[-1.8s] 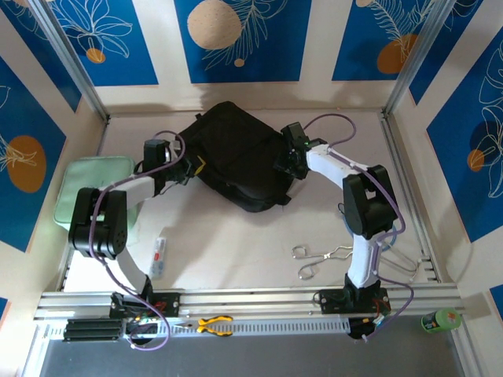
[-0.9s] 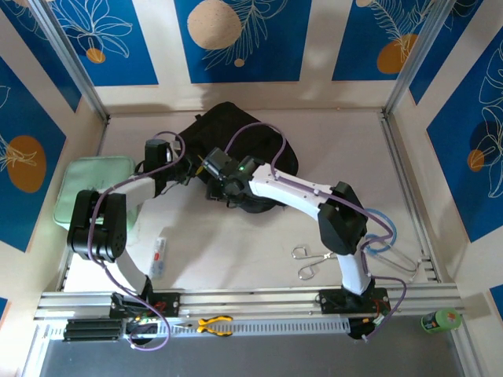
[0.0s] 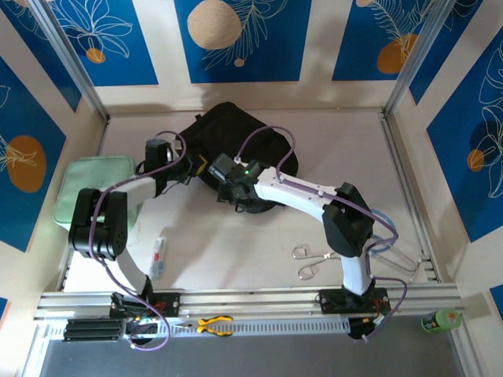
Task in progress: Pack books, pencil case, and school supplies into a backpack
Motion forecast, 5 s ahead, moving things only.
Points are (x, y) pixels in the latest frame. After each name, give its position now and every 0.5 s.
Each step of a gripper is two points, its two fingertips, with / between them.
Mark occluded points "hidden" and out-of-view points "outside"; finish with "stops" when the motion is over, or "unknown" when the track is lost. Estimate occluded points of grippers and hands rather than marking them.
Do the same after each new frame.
black backpack: (238, 156) (239, 156) (239, 156) (240, 156) (245, 158) (248, 158) (248, 157) (240, 153) (237, 151) stops
robot's left gripper: (187, 161)/(188, 161) (188, 161)/(189, 161) (189, 161)/(189, 161) (189, 161)/(189, 161) (192, 164)/(192, 164) (193, 166)/(193, 165) (192, 165)/(195, 161) (168, 181)/(177, 170) (185, 185)/(192, 173) (192, 181)/(194, 178) (193, 183)/(193, 183)
robot's right gripper: (231, 190)/(249, 194) (228, 187)/(243, 190) (230, 187)/(238, 188) (238, 187)/(239, 187) (259, 200)/(260, 200) (277, 207)/(278, 207) (279, 203)/(280, 203) (232, 187)/(233, 187) (220, 191)/(220, 191) (226, 194)/(226, 194) (252, 197)/(252, 197)

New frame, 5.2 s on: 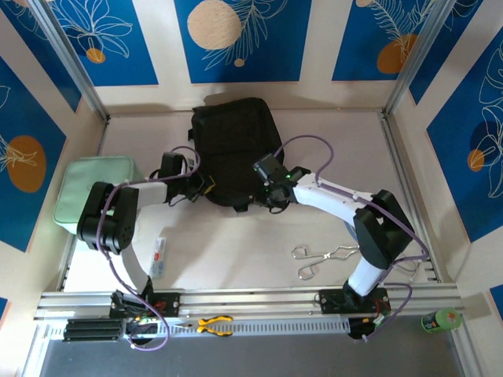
black backpack: (237, 151) (237, 151) (237, 151) (236, 151) (235, 152) (231, 155) (231, 156) (232, 157) (232, 158) (232, 159) (233, 165)
robot's left gripper: (193, 183)/(194, 183) (190, 186)/(195, 183) (178, 187)/(188, 180) (177, 190)/(188, 182) (175, 196)/(186, 185) (182, 193)/(188, 185) (186, 194)/(188, 192) (186, 194)/(188, 193) (185, 195)/(186, 194) (184, 198)/(186, 198) (188, 205)/(189, 205)
robot's right gripper: (267, 195)/(267, 196) (276, 201)/(276, 201) (259, 202)/(271, 201) (257, 195)/(261, 195) (246, 193)/(246, 192) (225, 200)/(226, 199) (251, 200)/(252, 200) (268, 190)/(269, 189) (279, 178)/(280, 178) (290, 167)/(292, 167) (289, 180)/(293, 181)

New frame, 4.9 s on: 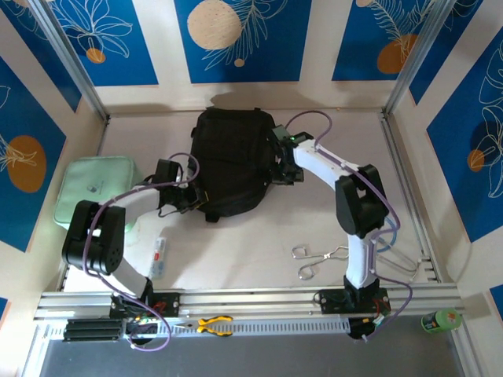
black backpack: (232, 162) (239, 177) (240, 180) (240, 180) (240, 180) (239, 182) (239, 182) (239, 182) (241, 181) (248, 177) (253, 177)
robot's left gripper: (185, 201)/(186, 200) (177, 216)/(189, 214) (192, 201)/(207, 200) (214, 205)/(225, 205) (220, 216)/(223, 216) (217, 218)/(225, 219) (219, 160)/(233, 160) (232, 156)/(236, 156) (216, 154)/(216, 154) (190, 156)/(190, 156) (180, 160)/(198, 160)
robot's right gripper: (290, 179)/(291, 179) (284, 179)/(294, 181) (277, 190)/(285, 191) (278, 195)/(285, 196) (283, 192)/(284, 192) (287, 186)/(287, 186) (289, 177)/(303, 184) (286, 180)/(299, 188) (289, 181)/(291, 182) (296, 174)/(297, 175) (293, 161)/(306, 163)

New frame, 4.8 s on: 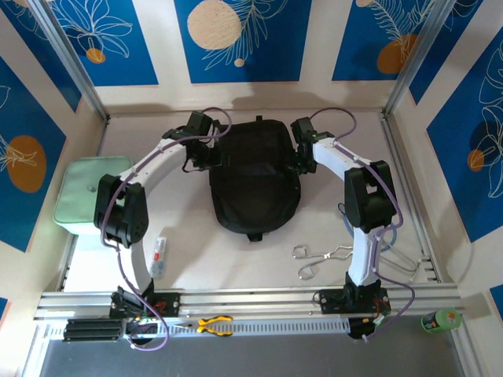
black backpack: (253, 177) (253, 177) (253, 177) (253, 177) (253, 177) (254, 177) (262, 180) stops
small clear plastic pencil case: (158, 258) (158, 258) (158, 258) (161, 257) (165, 255) (166, 254) (182, 232) (199, 207) (206, 197) (210, 196) (229, 188)
robot's left gripper: (190, 161)/(201, 161) (147, 189)/(174, 187) (116, 231)/(144, 227) (127, 245)/(143, 240) (130, 244)/(145, 240) (132, 244)/(144, 241) (151, 224)/(161, 220) (173, 197)/(180, 189) (179, 191)/(184, 183) (177, 193)/(184, 182) (169, 182)/(184, 167)
robot's right gripper: (299, 165)/(304, 167) (278, 159)/(297, 164) (255, 178)/(274, 182) (251, 184)/(269, 189) (251, 186)/(269, 191) (260, 196)/(278, 201) (283, 195)/(301, 201) (222, 198)/(240, 197) (209, 200)/(221, 198) (215, 198)/(219, 197) (247, 180)/(251, 180)

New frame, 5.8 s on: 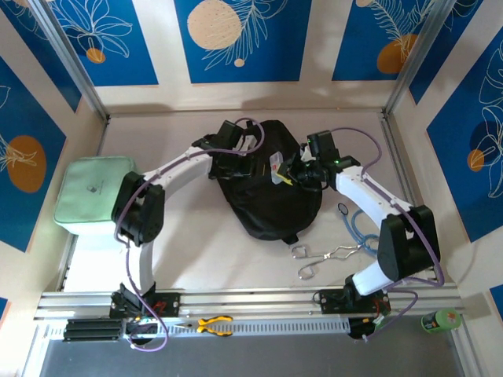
small clear plastic pencil case: (277, 168) (277, 169) (272, 181) (275, 194) (277, 198) (280, 198) (282, 197) (282, 196) (281, 195) (274, 181) (272, 179)
robot's left gripper: (227, 164)/(240, 166) (234, 173)/(239, 175) (238, 180)/(245, 182) (236, 182)/(244, 186) (237, 167)/(246, 174) (236, 168)/(246, 179) (237, 169)/(242, 175) (239, 167)/(239, 168) stops
robot's right gripper: (285, 171)/(288, 173) (285, 172)/(287, 174) (280, 183)/(283, 186) (284, 202)/(287, 205) (286, 201)/(288, 204) (292, 200)/(294, 203) (292, 200)/(294, 204) (292, 200)/(294, 203) (290, 198)/(292, 201) (283, 182)/(285, 185) (289, 183)/(294, 189)

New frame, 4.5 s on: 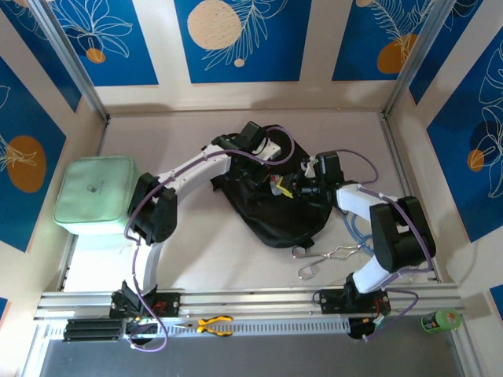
small clear plastic pencil case: (274, 181) (272, 179) (269, 176) (267, 174) hidden hidden hidden hidden hidden hidden hidden
robot's left gripper: (242, 166)/(242, 167) (242, 167)/(242, 167) (242, 167)/(242, 167) (242, 167)/(242, 168) (242, 168)/(242, 168) (241, 167)/(243, 169) (228, 153)/(245, 160) (171, 172)/(200, 169) (171, 179)/(198, 172) (180, 181)/(205, 174) (183, 184)/(207, 176)
robot's right gripper: (283, 183)/(285, 185) (289, 183)/(294, 188) (282, 189)/(283, 190) (279, 180)/(280, 181) (282, 180)/(282, 180) (274, 175)/(274, 176) (289, 176)/(297, 181) (254, 171)/(267, 171) (252, 178)/(264, 177) (254, 180)/(256, 180) (251, 181)/(258, 180)

